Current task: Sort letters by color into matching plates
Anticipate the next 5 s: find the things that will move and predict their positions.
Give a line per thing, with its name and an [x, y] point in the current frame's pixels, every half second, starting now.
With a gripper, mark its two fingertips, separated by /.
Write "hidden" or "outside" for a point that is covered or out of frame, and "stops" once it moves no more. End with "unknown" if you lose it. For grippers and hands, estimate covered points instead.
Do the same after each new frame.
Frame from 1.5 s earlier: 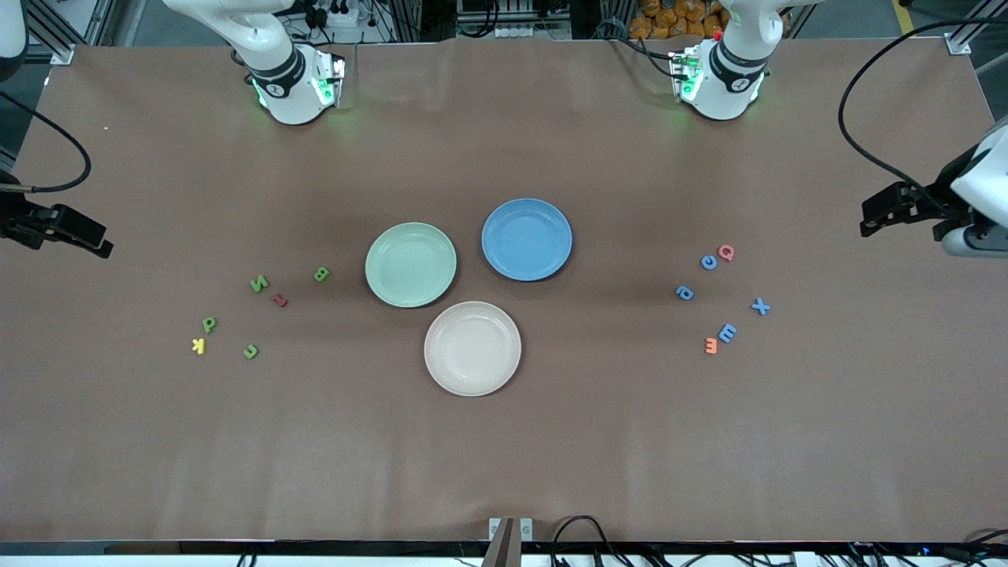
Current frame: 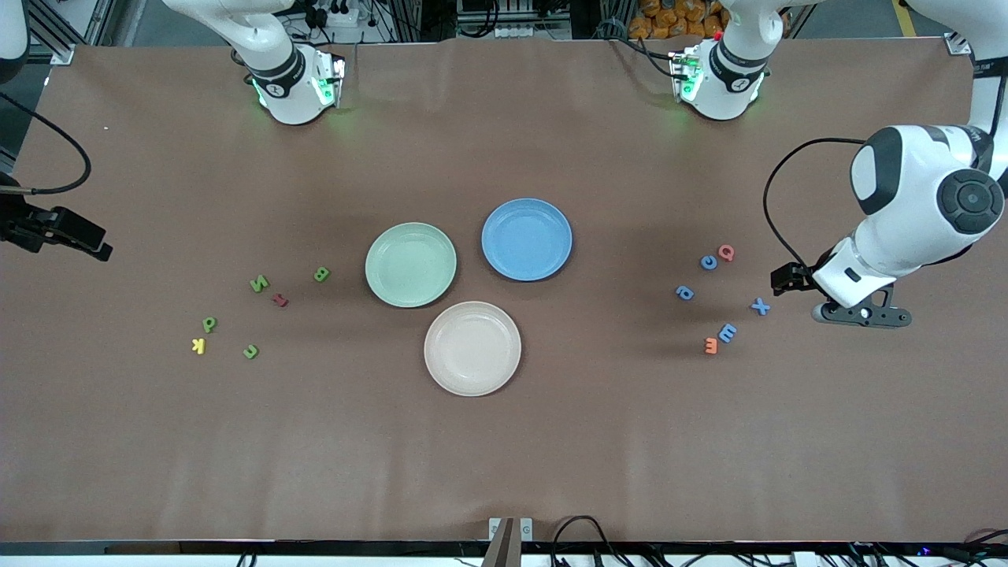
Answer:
robot's left gripper: [777, 293]/[826, 297] [764, 302]/[811, 307] [756, 306]/[801, 315] [757, 305]/[802, 319] [753, 308]/[797, 323] [750, 308]/[792, 324] [758, 303]/[799, 321] [750, 298]/[788, 315] [748, 298]/[785, 315] stops
robot's right gripper: [45, 247]/[107, 255] [46, 248]/[108, 256] [54, 252]/[116, 258] [60, 254]/[121, 261] [78, 260]/[136, 271] [121, 265]/[169, 287] [169, 271]/[200, 304] [220, 277]/[239, 317] [269, 281]/[285, 317] [289, 274]/[304, 309] [306, 269]/[322, 302]

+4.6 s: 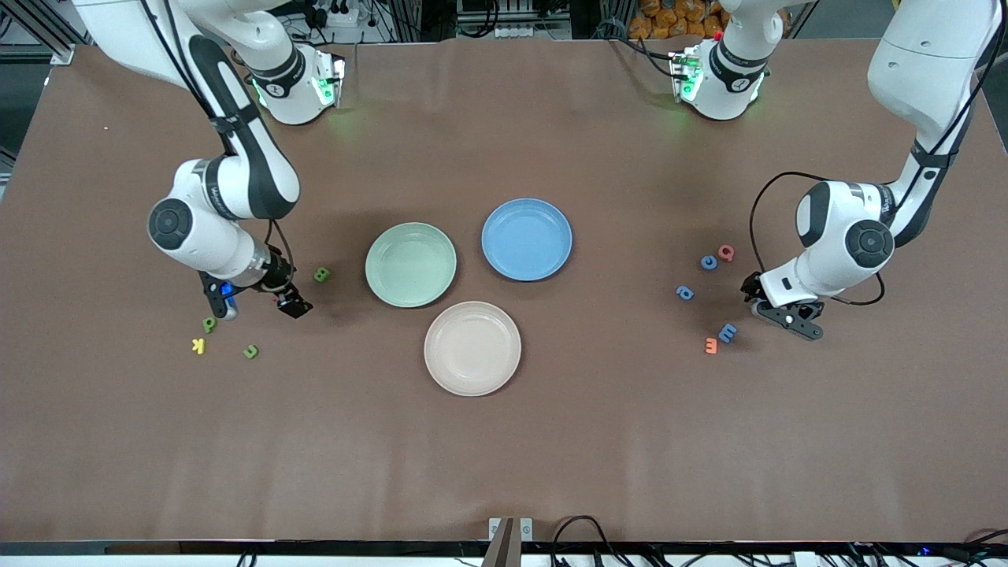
robot's left gripper: [748, 300]/[783, 316] [746, 299]/[779, 315] [748, 302]/[773, 314] [752, 306]/[766, 313] [752, 306]/[766, 313] [746, 313]/[760, 320] [731, 317]/[746, 324] [706, 313]/[721, 319] [687, 310]/[702, 315] [661, 304]/[677, 307] [630, 292]/[645, 294]
robot's right gripper: [292, 273]/[308, 308] [306, 268]/[323, 301] [309, 268]/[326, 300] [310, 264]/[327, 296] [316, 262]/[333, 291] [319, 265]/[332, 286] [319, 266]/[331, 283] [321, 271]/[328, 281] [320, 272]/[327, 279] [316, 268]/[327, 272] [315, 269]/[326, 270]

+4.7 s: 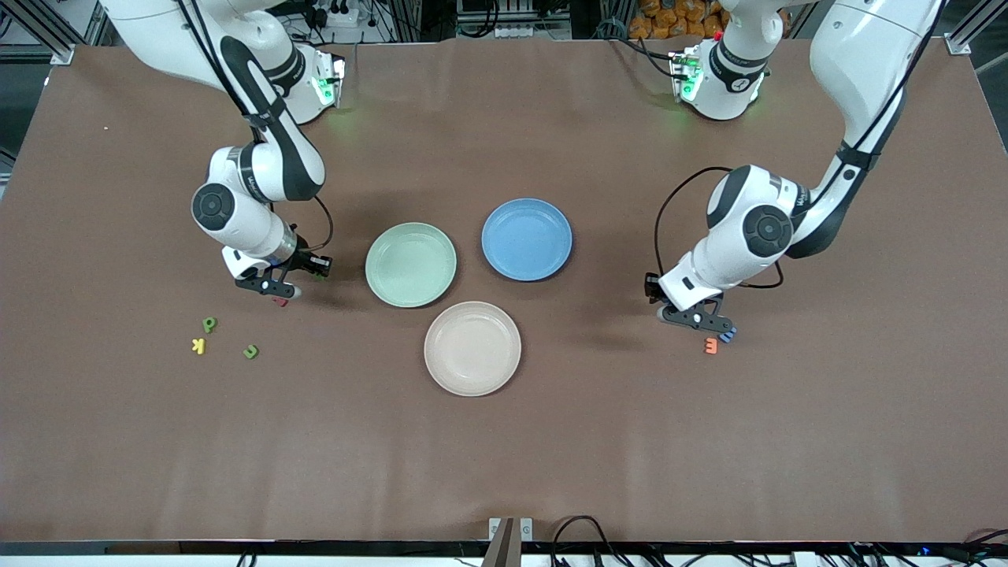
robot's left gripper: [652, 300]/[667, 303] [619, 286]/[635, 288] [598, 275]/[613, 276] [570, 257]/[586, 258] [555, 245]/[570, 246] [539, 236]/[554, 237] [532, 240]/[548, 240] [523, 247]/[562, 247] [548, 265]/[590, 269] [593, 277]/[635, 285] [626, 285]/[669, 298]
robot's right gripper: [316, 270]/[326, 272] [319, 266]/[331, 266] [348, 261]/[360, 259] [386, 252]/[398, 249] [398, 256]/[417, 252] [377, 265]/[417, 257] [337, 290]/[377, 274] [289, 304]/[326, 281] [243, 296]/[278, 270] [219, 297]/[255, 270] [228, 302]/[263, 276]

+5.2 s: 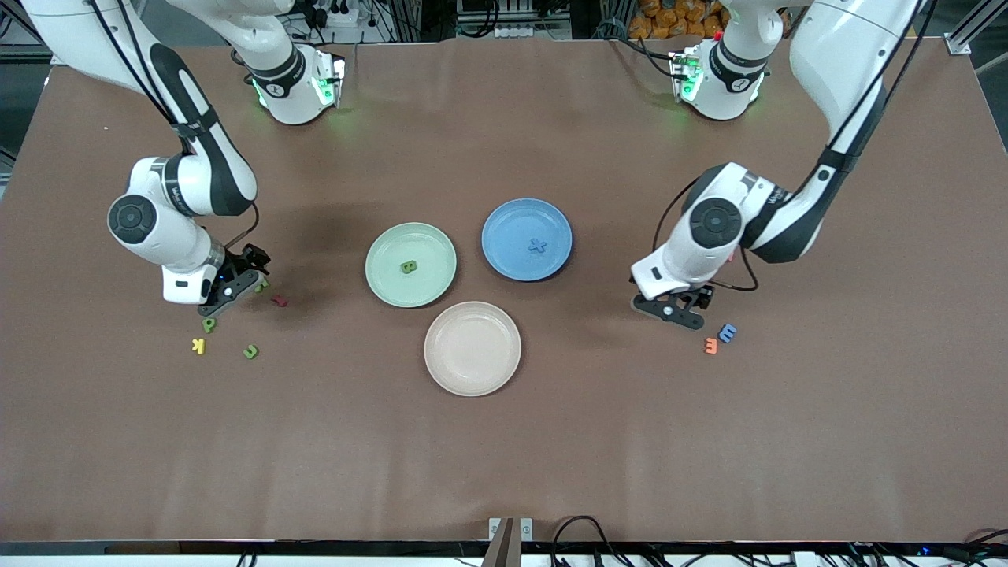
robot's left gripper: [642, 290]/[683, 304] [655, 286]/[694, 302] [658, 285]/[696, 303] [663, 282]/[700, 303] [662, 282]/[697, 303] [663, 281]/[697, 302] [669, 283]/[701, 302] [669, 284]/[698, 301] [672, 289]/[689, 299] stops

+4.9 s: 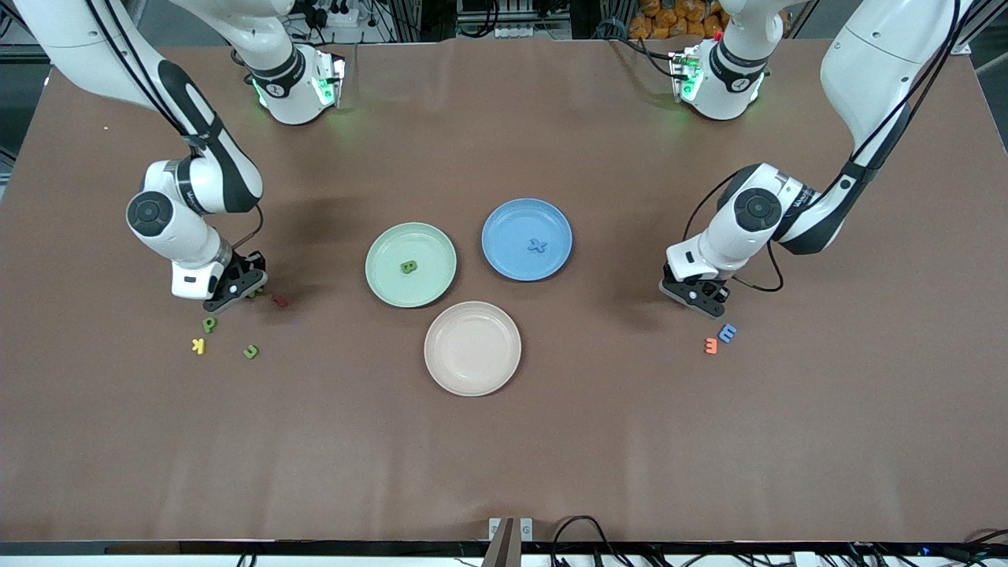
green letter N: [255, 290] hidden [254, 281] [269, 282] hidden [361, 263] [391, 257] stops
robot's left gripper: [674, 293]/[688, 301] [649, 289]/[665, 295] [612, 279]/[628, 285] [595, 275]/[611, 280] [566, 264]/[582, 267] [545, 256]/[561, 258] [528, 249]/[544, 250] [521, 242]/[537, 243] [517, 244]/[533, 243] [509, 245]/[548, 243] [544, 271]/[588, 269]
robot's right gripper: [247, 294]/[259, 286] [238, 286]/[252, 280] [247, 282]/[261, 277] [269, 280]/[284, 277] [311, 277]/[325, 275] [359, 264]/[374, 263] [388, 258]/[402, 257] [376, 259]/[409, 257] [335, 277]/[375, 271] [284, 297]/[323, 285] [235, 303]/[274, 289]

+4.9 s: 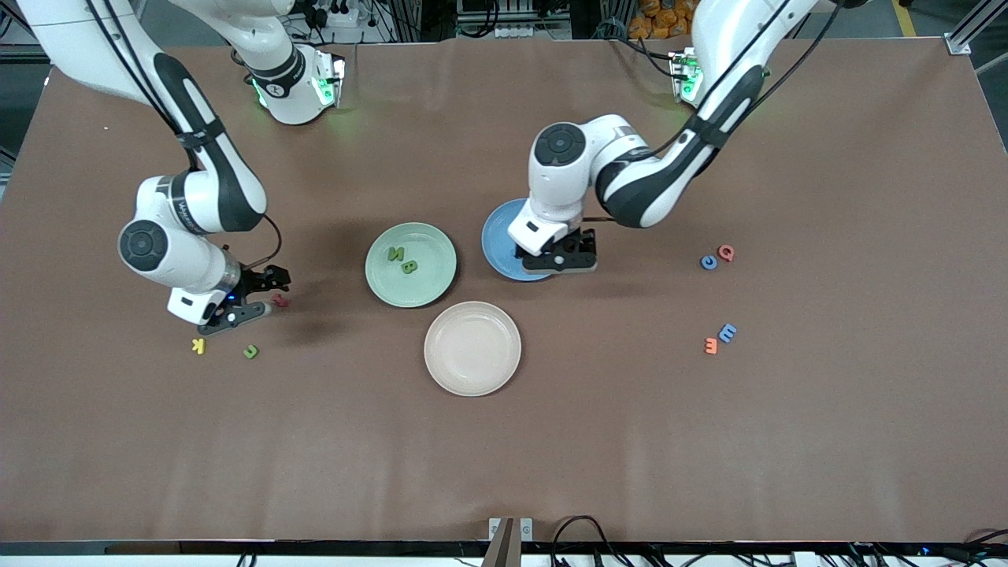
robot's left gripper: [530, 262]/[573, 260] [584, 291]/[630, 295] [643, 310]/[689, 323] [685, 317]/[729, 336] [715, 321]/[755, 345] [724, 322]/[761, 348] [722, 323]/[751, 346] [721, 323]/[748, 345] [718, 323]/[743, 343] [718, 324]/[740, 341] [720, 329]/[730, 337]
robot's right gripper: [248, 303]/[287, 288] [204, 302]/[245, 289] [168, 306]/[210, 299] [176, 318]/[215, 315] [183, 325]/[220, 323] [188, 326]/[225, 324] [189, 326]/[223, 324] [195, 327]/[217, 326] stops

